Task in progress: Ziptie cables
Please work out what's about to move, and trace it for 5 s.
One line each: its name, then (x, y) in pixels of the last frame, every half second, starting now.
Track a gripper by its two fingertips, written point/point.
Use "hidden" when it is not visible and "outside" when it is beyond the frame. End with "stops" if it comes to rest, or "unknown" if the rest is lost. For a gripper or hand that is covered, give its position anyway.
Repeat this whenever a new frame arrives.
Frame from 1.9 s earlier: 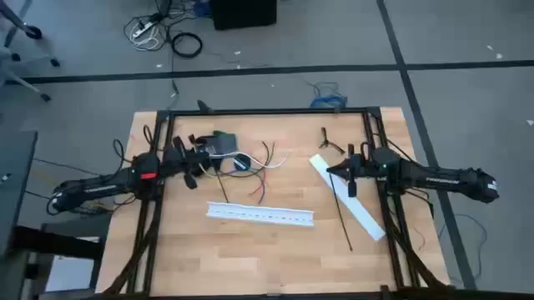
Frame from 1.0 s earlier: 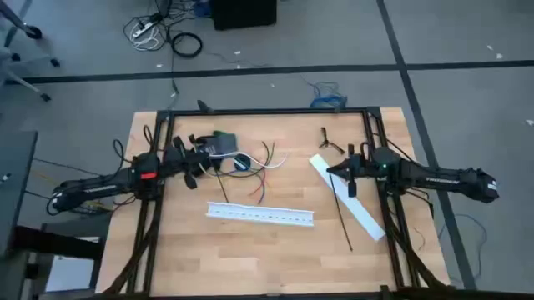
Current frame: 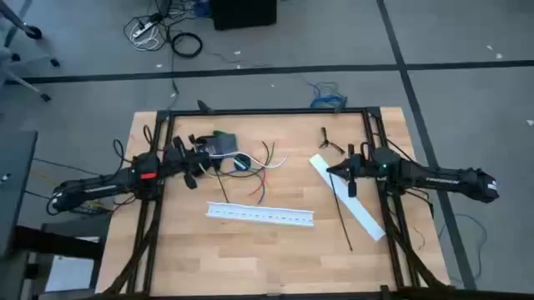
black zip tie: (219, 177) (219, 177) (219, 177) (219, 177) (213, 162) (211, 150) (209, 138) (210, 136) (213, 141) (229, 143) (229, 142)
left gripper: (212, 156)/(212, 158) (212, 156)/(212, 158) (212, 156)/(212, 158) (212, 156)/(212, 158) (207, 146)/(208, 149) (206, 136)/(207, 139) (206, 126)/(207, 129) (209, 127)/(209, 130) (213, 134)/(214, 138) (224, 150)/(224, 154) (223, 155)/(222, 160)
right gripper: (326, 169)/(326, 171) (326, 169)/(326, 171) (326, 169)/(326, 171) (326, 169)/(326, 171) (330, 156)/(330, 158) (324, 144)/(323, 148) (315, 132)/(313, 139) (302, 129)/(300, 138) (286, 132)/(284, 142) (275, 141)/(273, 151) (275, 142)/(273, 152)

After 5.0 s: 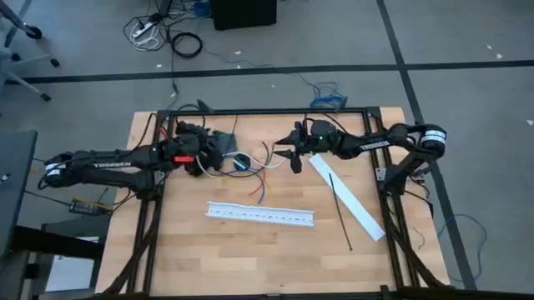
bundle of colored wires: (249, 168) (249, 168) (249, 168) (249, 168) (249, 168) (249, 168) (249, 167) (249, 165) (249, 163) (236, 157) (243, 144)
black zip tie: (229, 142) (229, 142) (229, 142) (229, 142) (229, 142) (229, 142) (231, 143) (234, 144) (236, 144) (250, 150) (253, 151)
left gripper: (223, 155)/(222, 160) (218, 153)/(217, 164) (219, 153)/(218, 166) (220, 152)/(218, 166) (220, 152)/(219, 166) (220, 154)/(219, 168) (221, 152)/(219, 164) (221, 150)/(220, 158) (222, 147)/(221, 152) (219, 124)/(220, 127) (239, 99)/(240, 101)
right gripper: (275, 142)/(273, 152) (275, 142)/(275, 152) (278, 145)/(277, 155) (279, 146)/(278, 156) (279, 146)/(278, 156) (279, 146)/(278, 156) (282, 145)/(282, 155) (286, 144)/(286, 154) (290, 144)/(291, 153) (307, 141)/(307, 151) (312, 133)/(312, 143)

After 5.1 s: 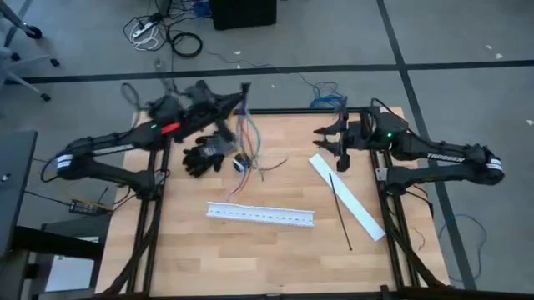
bundle of colored wires: (246, 142) (295, 107) (282, 130) (270, 146) (260, 147) stops
left gripper: (244, 94)/(245, 97) (290, 67)/(290, 70) (263, 94)/(264, 97) (235, 120)/(236, 124) (223, 141)/(223, 145) (224, 144)/(224, 150) (223, 141)/(226, 151) (221, 137)/(228, 150) (220, 133)/(231, 150) stops
right gripper: (313, 132)/(312, 142) (328, 129)/(326, 140) (326, 135)/(324, 145) (315, 141)/(314, 150) (307, 144)/(307, 153) (307, 145)/(307, 154) (294, 150)/(296, 159) (278, 157)/(281, 164) (261, 163)/(267, 170) (260, 169)/(265, 173) (263, 171)/(266, 173)

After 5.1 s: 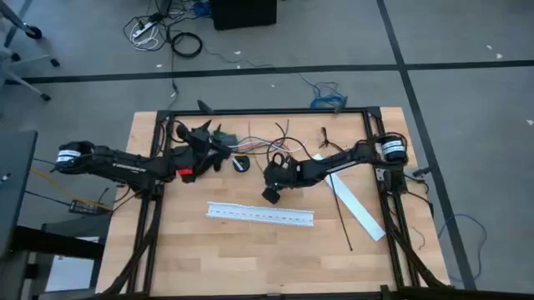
left gripper: (221, 132)/(233, 150) (224, 130)/(230, 150) (230, 137)/(232, 148) (237, 142)/(238, 150) (243, 142)/(243, 152) (245, 142)/(246, 154) (245, 141)/(245, 153) (243, 140)/(244, 152) (242, 140)/(243, 152) (241, 143)/(242, 151) (233, 148)/(234, 152)
right gripper: (264, 171)/(266, 173) (282, 165)/(282, 167) (284, 155)/(284, 158) (263, 148)/(263, 149) (256, 148)/(256, 149) (255, 151)/(255, 153) (259, 150)/(259, 152) (264, 147)/(264, 149) (265, 148)/(265, 150) stops

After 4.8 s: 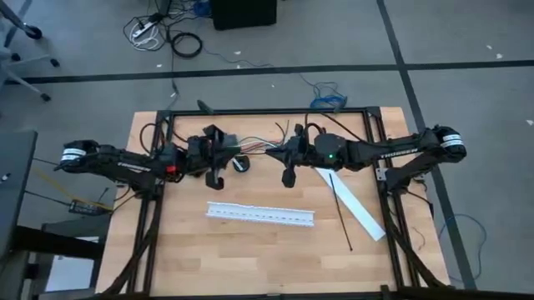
left gripper: (240, 148)/(241, 150) (223, 150)/(223, 154) (218, 148)/(219, 155) (213, 143)/(215, 155) (206, 138)/(209, 154) (202, 136)/(205, 151) (199, 133)/(201, 148) (196, 131)/(198, 148) (195, 131)/(198, 148) (195, 137)/(198, 149) (198, 144)/(199, 151)

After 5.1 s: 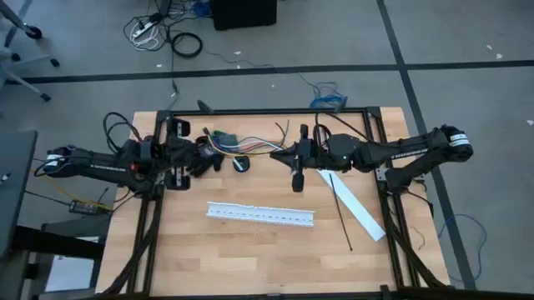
left gripper: (199, 146)/(199, 151) (209, 148)/(210, 152) (229, 153)/(229, 155) (243, 154)/(243, 156) (250, 155)/(250, 157) (254, 157)/(254, 160) (256, 163)/(256, 166) (259, 167)/(259, 169) (259, 169)/(259, 172) stops
right gripper: (270, 153)/(270, 156) (272, 146)/(268, 158) (266, 150)/(265, 159) (255, 154)/(256, 157) (252, 152)/(252, 155) (251, 152)/(251, 154) (253, 144)/(253, 147) stops

